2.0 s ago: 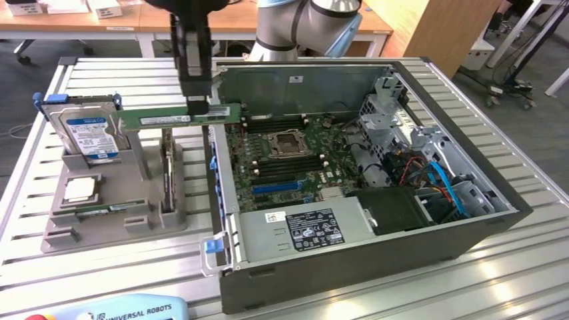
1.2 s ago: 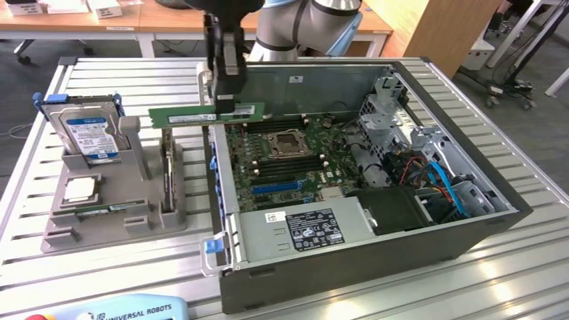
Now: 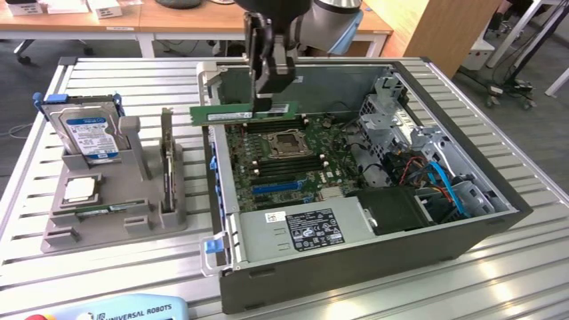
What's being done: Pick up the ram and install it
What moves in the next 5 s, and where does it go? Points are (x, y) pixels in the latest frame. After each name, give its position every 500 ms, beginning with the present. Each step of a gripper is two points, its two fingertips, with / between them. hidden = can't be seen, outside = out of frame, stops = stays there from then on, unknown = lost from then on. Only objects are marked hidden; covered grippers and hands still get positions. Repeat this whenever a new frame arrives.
green RAM stick: (244, 113) (258, 112) (273, 112) (287, 111) (299, 111) (311, 110) (323, 110) (328, 109) stops
black robot gripper: (262, 111)/(261, 108) (277, 111)/(276, 107) (291, 110)/(290, 106) (306, 109)/(304, 106) (318, 109)/(316, 105) (329, 108)/(328, 105) (341, 108)/(339, 104) (346, 107)/(344, 103) stops

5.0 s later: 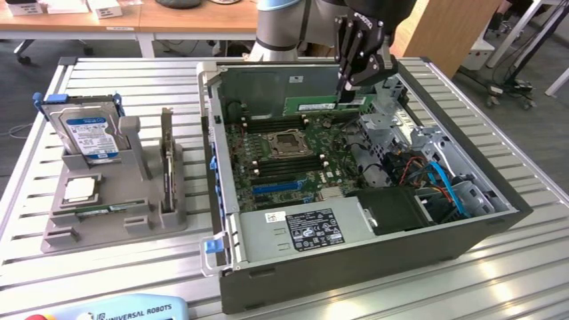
green RAM stick: (328, 105) (324, 100) (322, 97) (320, 95) (319, 94) (318, 96) (317, 100) (316, 105) (314, 109) stops
black robot gripper: (345, 102)/(343, 100) (341, 98)/(339, 94) (338, 94)/(337, 91) (337, 92)/(335, 89) (335, 91)/(334, 88) (334, 93)/(332, 91) (333, 98)/(331, 95) (332, 102)/(330, 100) (330, 107)/(329, 104) stops

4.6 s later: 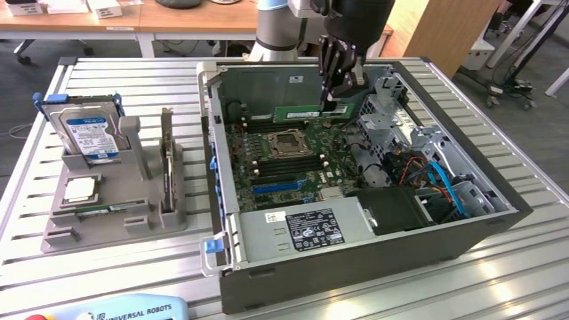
green RAM stick: (313, 113) (312, 113) (310, 112) (307, 109) (306, 109) (306, 109) (306, 109) (305, 110) (305, 112) (304, 116) (304, 120)
black robot gripper: (329, 111)/(327, 108) (328, 110)/(327, 108) (326, 109)/(324, 106) (322, 108)/(320, 104) (321, 108)/(320, 104) (320, 108)/(319, 105) (320, 108)/(319, 105) (320, 108)/(319, 106) (320, 110)/(318, 107) (319, 114)/(317, 111) (318, 118)/(316, 115)

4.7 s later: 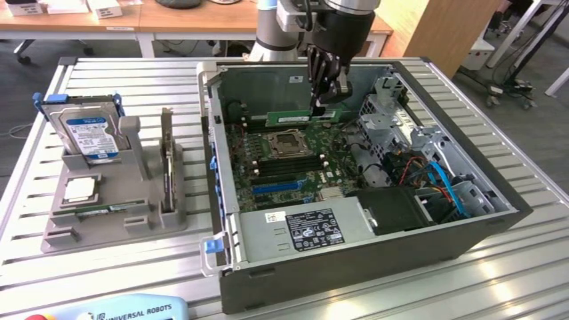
green RAM stick: (304, 117) (303, 121) (302, 125) (302, 128) (300, 132) (299, 136) (299, 139) (298, 142) (297, 146) (296, 149) (296, 152)
black robot gripper: (318, 116)/(317, 113) (317, 119)/(316, 117) (316, 123)/(315, 120) (315, 126)/(314, 124) (313, 130)/(313, 128) (313, 134)/(312, 131) (311, 137)/(310, 134) (311, 141)/(310, 138) (309, 144)/(309, 141) (308, 147)/(307, 145) (307, 150)/(306, 147)

